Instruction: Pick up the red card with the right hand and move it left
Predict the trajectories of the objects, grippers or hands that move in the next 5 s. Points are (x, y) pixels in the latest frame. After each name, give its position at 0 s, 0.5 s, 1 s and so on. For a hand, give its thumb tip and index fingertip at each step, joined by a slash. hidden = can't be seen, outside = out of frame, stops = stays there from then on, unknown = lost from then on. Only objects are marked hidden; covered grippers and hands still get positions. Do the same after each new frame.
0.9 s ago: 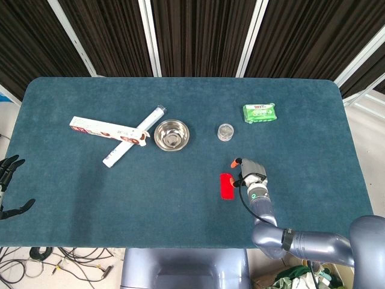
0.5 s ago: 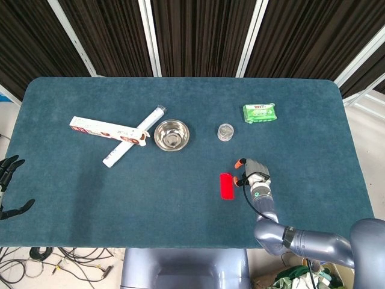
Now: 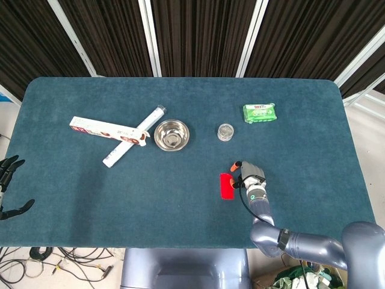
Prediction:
red card: (227, 186) (227, 186) (227, 186) (227, 186) (227, 186) (227, 186) (227, 186) (226, 188) (206, 204) (198, 190) (184, 175)
right robot hand: (231, 179)/(232, 170) (230, 180)/(230, 172) (229, 180)/(229, 173) (228, 180)/(228, 174) (229, 179)/(228, 174) (229, 178)/(229, 175) (229, 176)/(228, 175) (222, 180)/(222, 178) (209, 199)/(208, 197) (204, 185)/(202, 183) (192, 169)/(189, 167)

